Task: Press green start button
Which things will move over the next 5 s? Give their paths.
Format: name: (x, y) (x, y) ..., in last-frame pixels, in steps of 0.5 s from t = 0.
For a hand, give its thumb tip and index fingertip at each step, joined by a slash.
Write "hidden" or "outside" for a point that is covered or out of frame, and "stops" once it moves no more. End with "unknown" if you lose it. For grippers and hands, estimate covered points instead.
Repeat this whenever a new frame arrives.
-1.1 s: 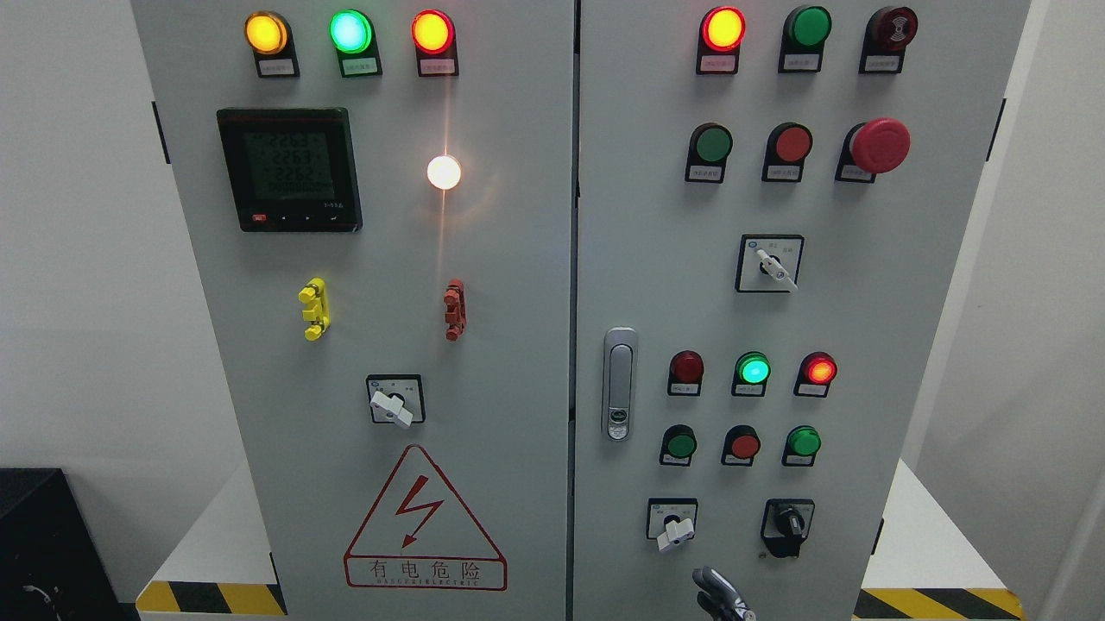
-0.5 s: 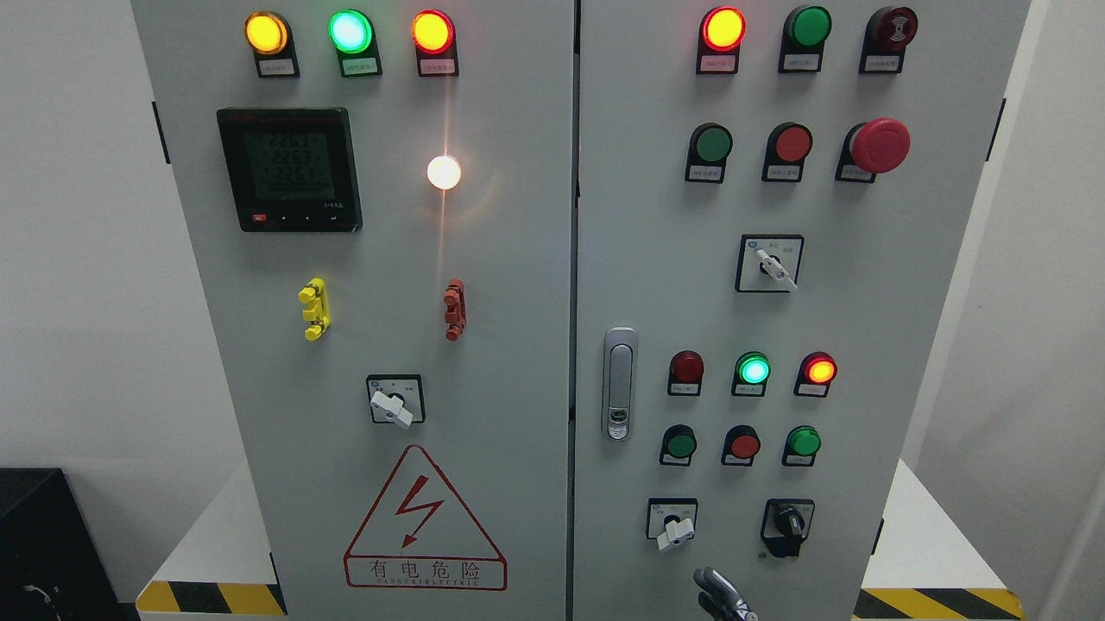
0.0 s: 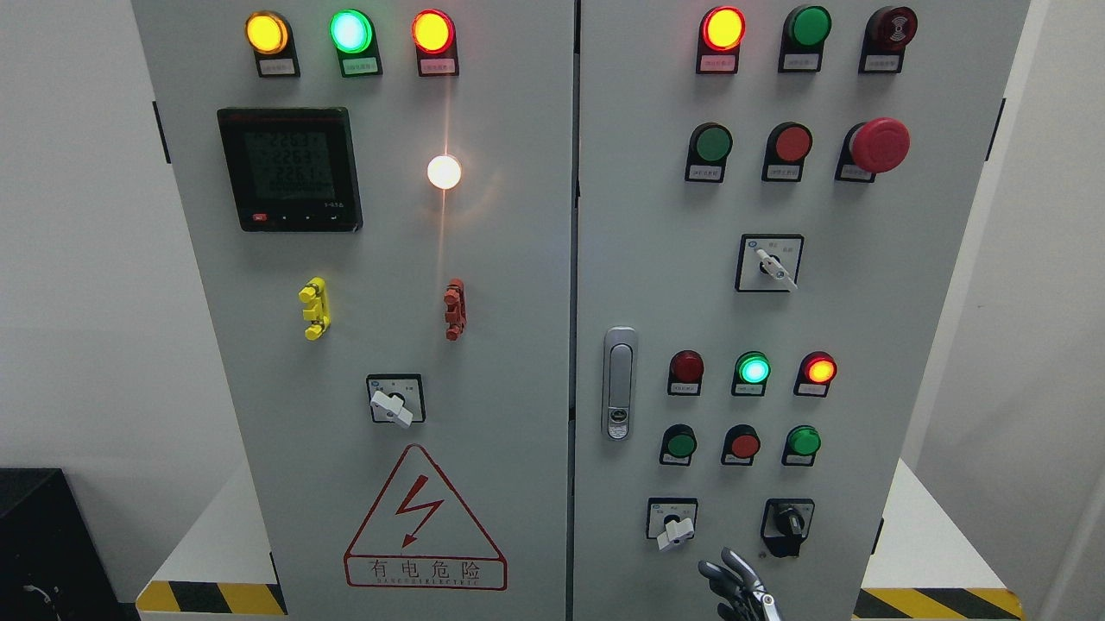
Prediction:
right robot hand: (677, 619)/(725, 552) (661, 619)/(710, 520) (639, 619)/(690, 500) (624, 605)/(679, 484) (618, 581)/(671, 469) (621, 564)/(667, 457) (633, 554)/(672, 454) (643, 543)/(683, 448) stops

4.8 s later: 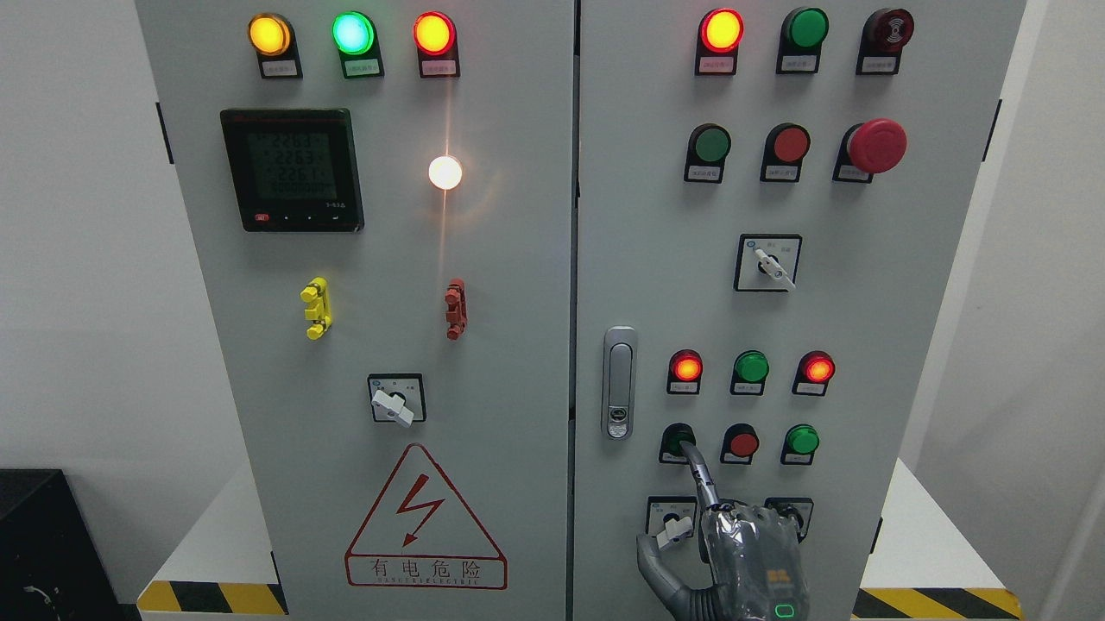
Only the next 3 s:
right robot hand: (646, 538)/(684, 443) (642, 540)/(682, 443) (641, 543)/(680, 445) (645, 545)/(683, 450) (650, 547)/(687, 454) (649, 568)/(684, 470) (661, 590)/(679, 486)

